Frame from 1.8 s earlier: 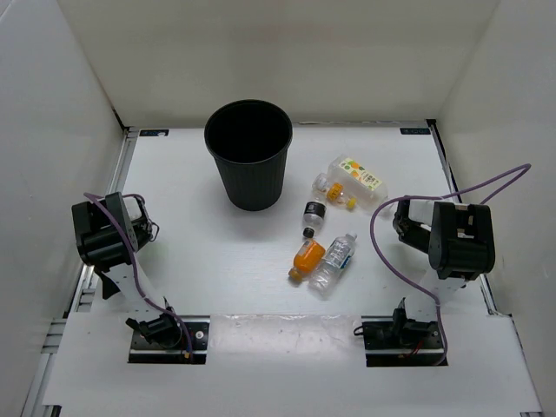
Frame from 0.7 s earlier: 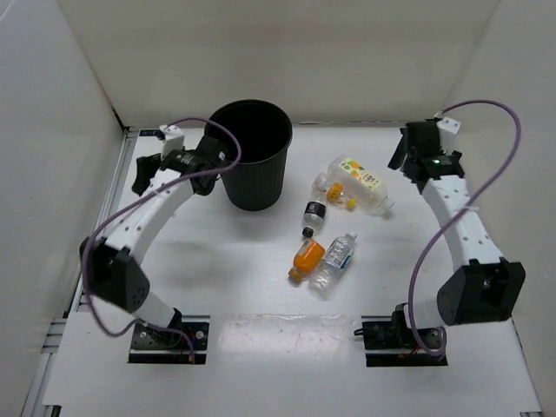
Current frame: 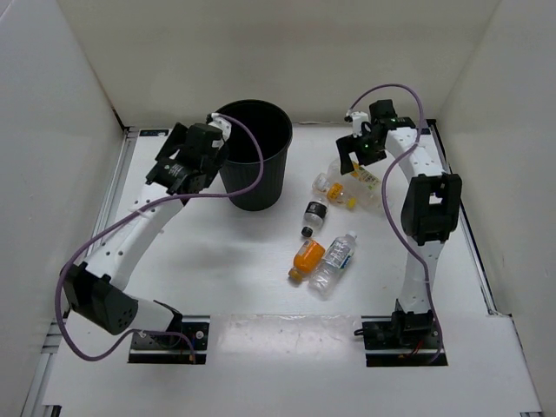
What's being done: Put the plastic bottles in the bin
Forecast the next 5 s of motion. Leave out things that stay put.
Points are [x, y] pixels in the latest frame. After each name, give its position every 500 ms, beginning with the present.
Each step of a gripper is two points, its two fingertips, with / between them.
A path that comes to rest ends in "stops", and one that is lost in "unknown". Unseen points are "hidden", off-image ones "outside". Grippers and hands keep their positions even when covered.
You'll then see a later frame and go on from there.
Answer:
large clear bottle with fruit label: [360, 182] [366, 181] [371, 163] [313, 67] [263, 108] [242, 146] [242, 151] stops
clear water bottle with blue label: [334, 263] [334, 263] [334, 263] [334, 263] [334, 263] [334, 263] [334, 263] [334, 263] [337, 260] [315, 194] [289, 125]
orange bottle: [307, 260] [307, 260] [307, 260] [307, 260] [307, 260] [307, 260] [307, 260] [307, 260] [295, 255] [285, 255] [280, 255]
robot's left gripper: [167, 153]/[196, 169] [125, 153]/[157, 163] [103, 161]/[136, 166] [132, 208]/[163, 214] [136, 224]/[167, 229] [134, 224]/[167, 229] [135, 218]/[167, 222] [134, 218]/[167, 222] [132, 220]/[165, 223] [141, 195]/[174, 206] [212, 141]/[230, 169]
robot's right gripper: [342, 173]/[363, 164] [343, 185]/[365, 177] [353, 158]/[377, 153] [315, 15]/[347, 13] [235, 104]/[259, 98] [245, 85]/[276, 71] [335, 197]/[363, 211] [332, 238]/[356, 257] [333, 244]/[351, 258] [349, 184]/[368, 198] [283, 99]/[306, 105]

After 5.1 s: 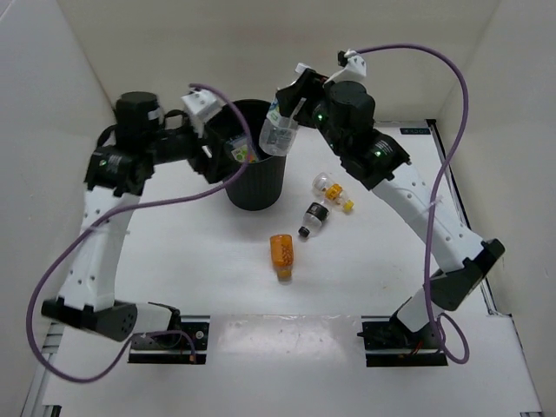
clear water bottle with blue label: [283, 117] [279, 120] [274, 122] [270, 123] [268, 118] [261, 119] [255, 137] stops
small bottle with yellow cap: [334, 191] [334, 191] [334, 191] [334, 191] [334, 191] [334, 191] [334, 191] [334, 191] [336, 191] [355, 177] [323, 97]
orange bottle: [281, 255] [294, 257] [307, 260] [316, 262] [311, 259] [298, 256] [291, 255] [293, 255] [300, 256] [309, 258] [310, 259]
robot's left gripper: [225, 141]/[243, 165] [239, 121]/[265, 148] [243, 126]/[268, 152] [243, 128]/[267, 152] [238, 127]/[262, 153] [225, 139]/[250, 165] [204, 146]/[231, 169] [136, 183]/[169, 190] [134, 237]/[165, 240] [132, 237]/[163, 239] [135, 242]/[165, 244]
robot's right gripper: [278, 92]/[301, 99] [261, 97]/[281, 107] [258, 98]/[277, 108] [255, 103]/[273, 113] [258, 95]/[278, 106] [254, 94]/[276, 101] [280, 95]/[315, 96] [325, 175]/[353, 171] [317, 185]/[342, 180] [342, 176]/[359, 176] [322, 65]/[342, 71]

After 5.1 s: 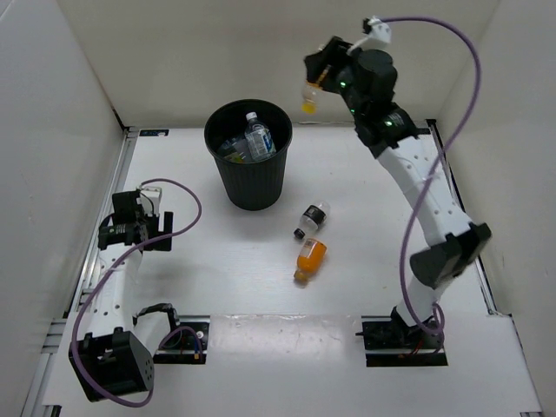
small bottle with yellow cap: [315, 82] [264, 138] hidden hidden hidden hidden hidden hidden hidden hidden hidden
small bottle with black label: [311, 220] [311, 220] [311, 219] [311, 219] [320, 208] [329, 180] [279, 97] [247, 139] hidden hidden [242, 149]
orange bottle: [310, 259] [302, 256] [302, 257] [303, 257] [308, 261] [317, 267] [316, 266] [307, 258] [295, 252] [291, 250] [290, 249]
robot's left gripper: [134, 241]/[165, 243] [133, 242]/[164, 243] [133, 241]/[164, 243] [133, 241]/[165, 243] [133, 240]/[164, 242] [146, 205]/[175, 201] [163, 222]/[188, 217] [166, 219]/[191, 216] [209, 166]/[232, 186] [273, 219]/[287, 243] [282, 240]/[297, 261]
robot's right gripper: [307, 59]/[327, 64] [246, 113]/[273, 112] [300, 107]/[331, 118] [309, 202]/[333, 218] [308, 213]/[323, 225] [329, 175]/[345, 186] [275, 78]/[297, 83] [256, 119]/[287, 116] [344, 111]/[380, 119] [363, 136]/[398, 147] [371, 147]/[408, 156]

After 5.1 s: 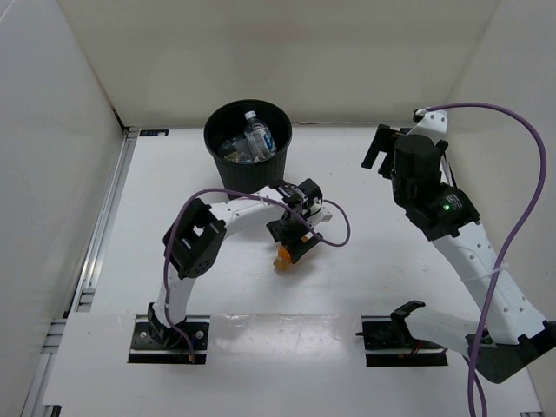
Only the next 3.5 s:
orange bottle: [290, 248] [301, 199] [296, 142] [229, 136] [225, 145] stops
robot's left gripper: [279, 243]/[295, 262] [293, 231]/[305, 247] [280, 90]/[304, 111] [226, 116]/[248, 128] [194, 91]/[228, 105] [122, 194]/[153, 193] [129, 224]/[159, 219] unknown
robot's right gripper: [374, 147]/[410, 157] [385, 148]/[421, 158] [401, 152]/[432, 171] [397, 159]/[428, 177] [397, 160]/[428, 178] [373, 180]/[404, 191] [366, 181]/[396, 192] unknown

